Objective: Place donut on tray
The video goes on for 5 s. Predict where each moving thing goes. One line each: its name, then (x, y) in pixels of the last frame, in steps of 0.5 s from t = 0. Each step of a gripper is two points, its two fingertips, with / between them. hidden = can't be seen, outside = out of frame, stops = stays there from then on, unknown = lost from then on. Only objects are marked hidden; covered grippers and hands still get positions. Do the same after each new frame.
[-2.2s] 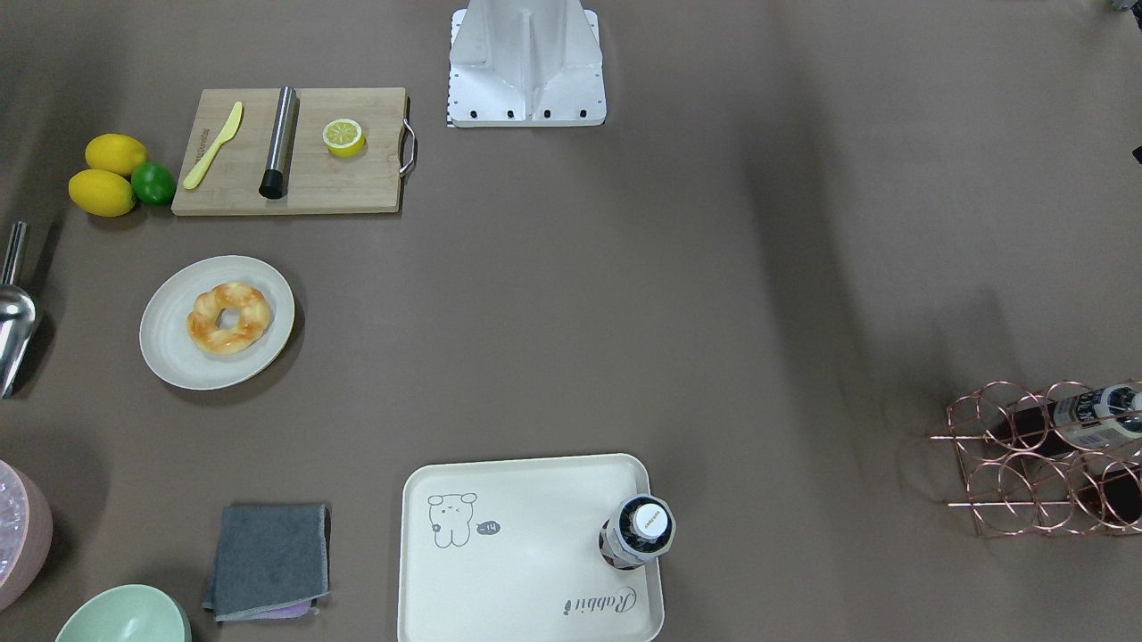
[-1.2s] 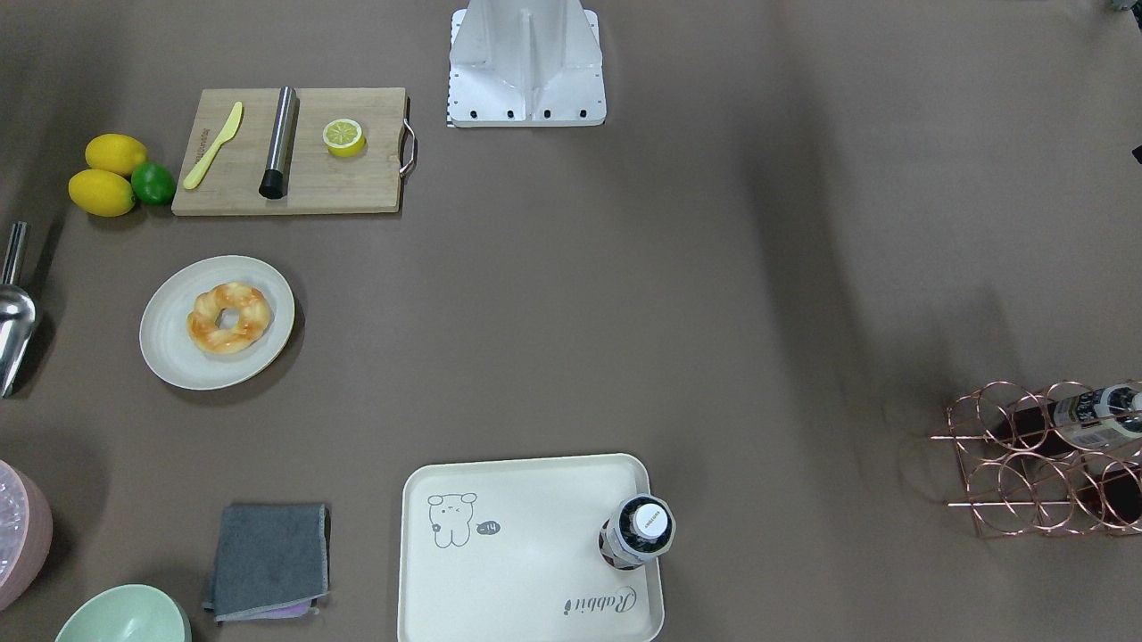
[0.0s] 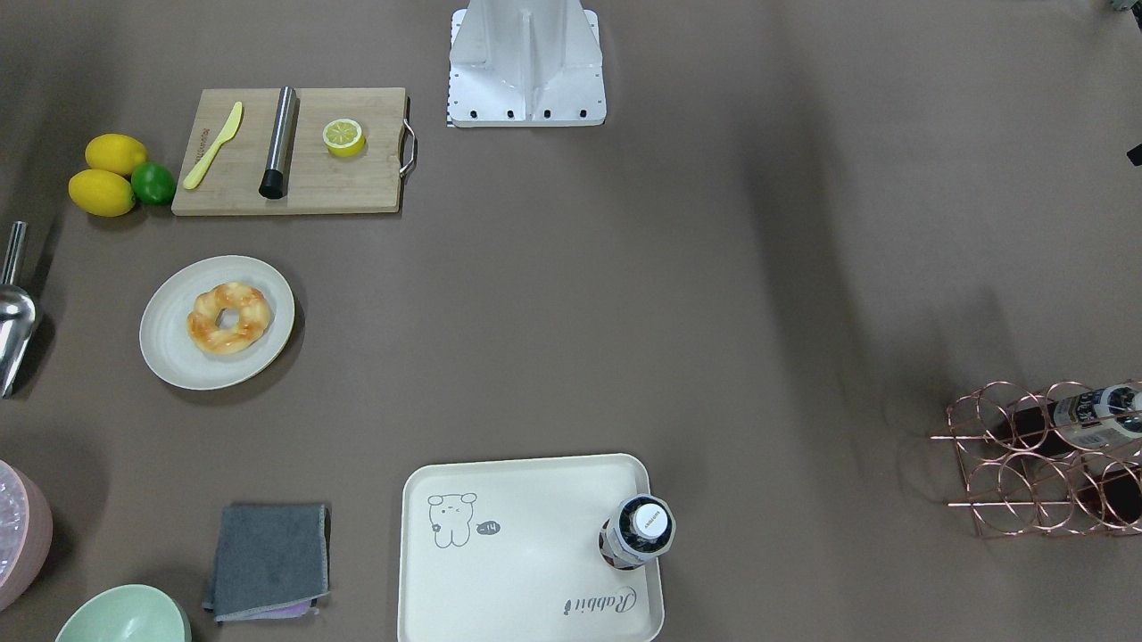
white round plate: (216, 323) (216, 323) (216, 323) (216, 323) (216, 323) (225, 325) (254, 353) (303, 409) (352, 465) (406, 501) (462, 534)
golden glazed donut: (228, 317) (228, 317) (228, 317) (228, 317) (228, 317) (237, 320) (267, 348) (316, 403) (366, 458) (421, 495) (476, 529)
left gripper: outside outside outside (119, 308)/(110, 306) (158, 316)/(149, 314) (167, 314)/(160, 315) (190, 334)/(185, 336) (237, 380)/(231, 381) (284, 425)/(277, 427) (344, 460)/(336, 459) (406, 493)/(397, 489)

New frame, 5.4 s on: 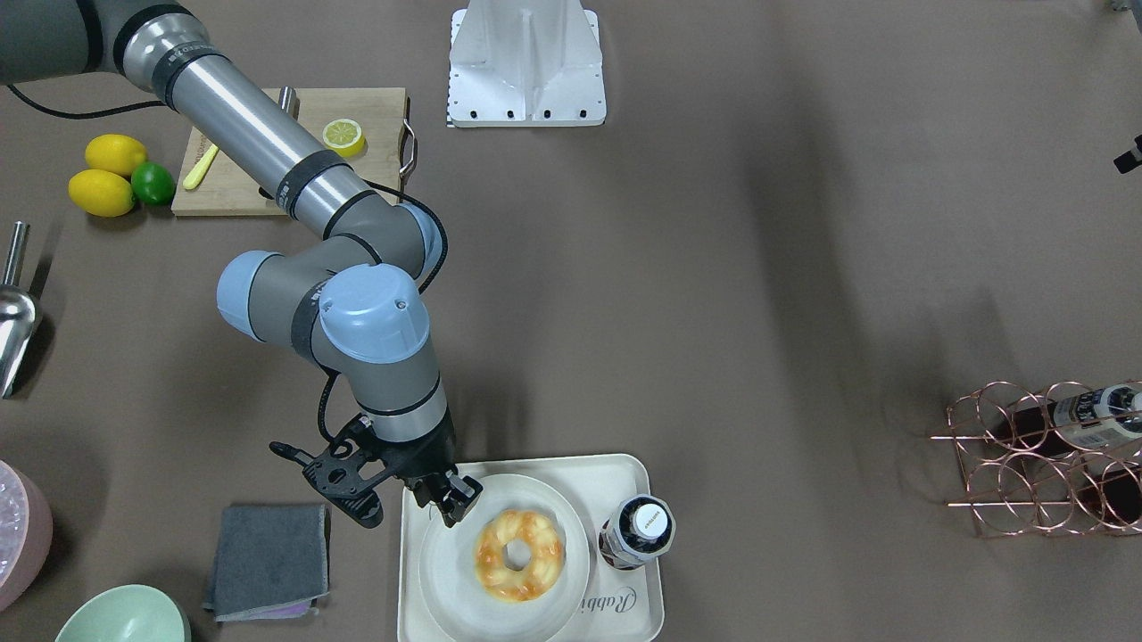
left gripper: (453, 519)/(444, 512) (299, 453)/(290, 448) (145, 388)/(136, 385) outside outside outside outside outside outside outside outside

